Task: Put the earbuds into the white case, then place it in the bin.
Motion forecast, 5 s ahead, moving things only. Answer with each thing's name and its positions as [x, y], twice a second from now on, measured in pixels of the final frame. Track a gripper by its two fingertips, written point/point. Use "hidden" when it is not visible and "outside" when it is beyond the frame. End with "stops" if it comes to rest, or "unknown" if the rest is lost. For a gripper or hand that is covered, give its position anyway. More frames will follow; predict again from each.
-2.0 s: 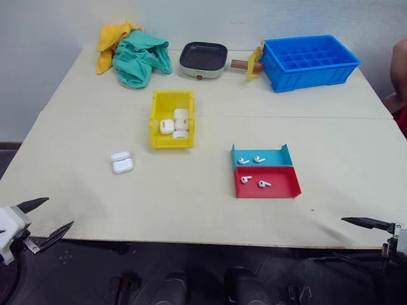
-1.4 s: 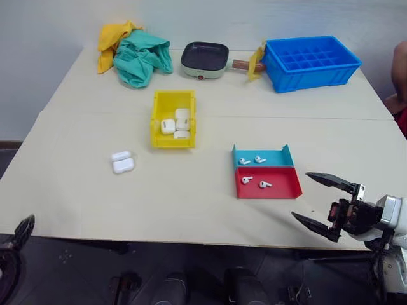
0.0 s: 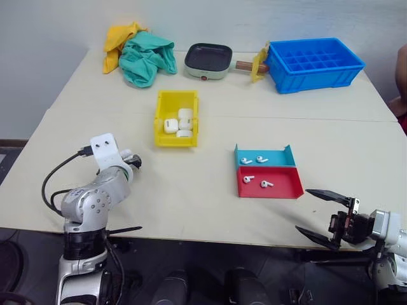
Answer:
white earbud charging case: [123, 163] hidden hidden hidden [123, 166] [119, 174] [116, 177] [114, 177] [113, 178] [149, 166] [215, 173]
left gripper: [112, 161]/[138, 159] [116, 161]/[147, 158] [117, 163]/[144, 160] [116, 165]/[140, 163] [115, 167]/[135, 165] [108, 172]/[133, 178] [106, 173]/[134, 181] [105, 175]/[130, 181] [103, 177]/[126, 181] [145, 164]/[163, 175] [220, 161]/[227, 194]
right gripper: [305, 190]/[295, 226] [292, 179]/[281, 217] [287, 174]/[275, 212] [284, 171]/[272, 209] [280, 168]/[268, 206] [283, 173]/[272, 211] [285, 176]/[273, 213] [285, 175]/[274, 213] [285, 175]/[275, 213] [306, 189]/[294, 224] [336, 212]/[322, 241]

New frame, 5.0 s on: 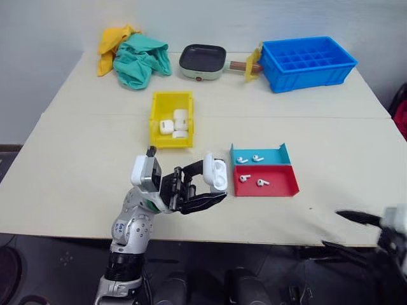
white earbud charging case: [215, 173] [215, 181] [210, 187] [208, 190] [207, 191] [206, 188] [212, 181] [224, 164] [226, 165] [226, 167] [225, 170]
white earbud: [265, 184] [265, 184] [265, 184] [265, 184] [265, 184] [266, 186] [257, 172] [251, 143] [237, 150] [235, 156] [233, 163]
left gripper: [220, 161]/[227, 194] [219, 168]/[226, 200] [214, 175]/[221, 205] [211, 178]/[218, 208] [211, 178]/[217, 208] [210, 176]/[216, 205] [217, 168]/[223, 201] [226, 152]/[234, 186] [229, 152]/[237, 188] [228, 154]/[237, 191] [228, 156]/[236, 194]
right gripper: [336, 212]/[322, 241] [298, 188]/[291, 213] [273, 180]/[270, 196] [264, 179]/[262, 191] [266, 180]/[263, 191] [265, 182]/[263, 190] [257, 166]/[255, 175] [246, 133]/[244, 147] [234, 140]/[231, 154] [237, 136]/[231, 162] [240, 132]/[232, 170]

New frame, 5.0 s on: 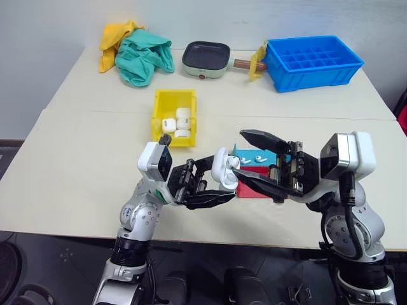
white earbud charging case: [225, 170] [212, 170] [195, 172] [201, 172] [200, 171] [199, 171] [201, 168] [206, 162] [212, 156] [217, 153] [220, 153]
white earbud: [233, 163] [218, 164] [198, 166] [204, 165] [203, 165] [202, 165] [203, 162] [209, 155] [216, 148] [220, 146] [222, 146]
white earbud: [259, 159] [259, 159] [259, 159] [259, 159] [259, 159] [258, 158] [260, 149] [264, 128] [269, 107] [244, 130] [227, 150]
left gripper: [228, 156]/[236, 194] [215, 158]/[223, 192] [199, 161]/[206, 190] [205, 159]/[212, 188] [204, 159]/[212, 188] [203, 159]/[211, 188] [204, 157]/[213, 185] [209, 150]/[218, 179] [214, 143]/[224, 173] [220, 141]/[229, 170] [222, 142]/[231, 170]
right gripper: [240, 132]/[232, 170] [269, 138]/[262, 178] [301, 150]/[295, 182] [260, 144]/[259, 157] [257, 147]/[257, 159] [255, 149]/[255, 161] [256, 142]/[257, 153] [261, 121]/[261, 132] [266, 100]/[265, 111] [241, 122]/[241, 134] [225, 143]/[223, 155]

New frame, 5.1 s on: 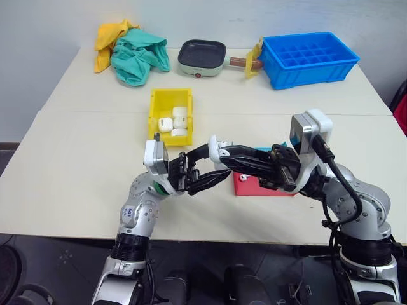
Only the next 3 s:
white earbud charging case: [220, 153] [216, 156] [222, 174] [206, 156] [176, 96] [169, 106] [162, 117]
left gripper: [223, 142]/[231, 170] [218, 145]/[227, 173] [222, 162]/[230, 189] [204, 145]/[214, 169] [169, 90]/[189, 101] [151, 116]/[170, 132] [131, 151]/[146, 175]
right gripper: [221, 147]/[220, 159] [244, 157]/[245, 174] [230, 169]/[230, 173] [277, 174]/[270, 181] [326, 144]/[295, 171] [323, 153]/[296, 180] [326, 161]/[303, 189]

